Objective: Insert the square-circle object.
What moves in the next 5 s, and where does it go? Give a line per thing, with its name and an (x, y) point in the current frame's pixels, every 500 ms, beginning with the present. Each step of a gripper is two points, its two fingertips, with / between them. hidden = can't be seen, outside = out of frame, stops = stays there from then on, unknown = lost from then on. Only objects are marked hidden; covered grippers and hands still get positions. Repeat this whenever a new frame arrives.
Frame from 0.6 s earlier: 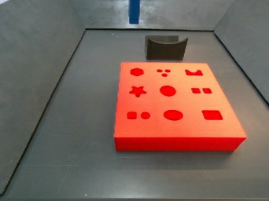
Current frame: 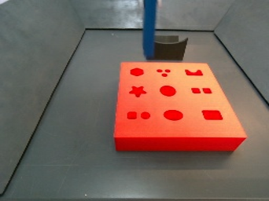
blue two-pronged peg: (150, 24) (152, 44) (154, 63) (153, 78) (152, 81) (151, 82) (147, 86) (143, 89) (139, 93) (138, 98) (139, 105)
robot gripper: (143, 7)/(159, 7) (146, 30)/(160, 32) (148, 54)/(162, 58) (148, 73)/(161, 79) (149, 76)/(157, 82) (150, 77)/(153, 84) (147, 81)/(148, 88) (143, 84)/(144, 91) (140, 87)/(140, 94) (138, 92)/(139, 99) (141, 100)/(141, 107)

